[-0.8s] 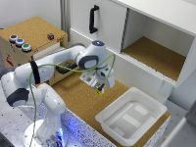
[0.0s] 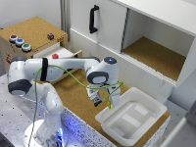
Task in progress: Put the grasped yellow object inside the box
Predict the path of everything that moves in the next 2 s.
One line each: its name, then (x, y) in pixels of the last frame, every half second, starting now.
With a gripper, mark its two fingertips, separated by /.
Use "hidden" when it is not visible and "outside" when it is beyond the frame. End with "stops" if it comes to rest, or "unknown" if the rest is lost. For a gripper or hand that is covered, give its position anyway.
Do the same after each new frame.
small yellow object: (109, 105) (116, 109) (123, 112) (126, 115) (125, 119)
gripper: (113, 102)/(111, 99) (119, 106)/(118, 102) (122, 111)/(123, 108) (125, 114)/(126, 110) (126, 115)/(128, 105)

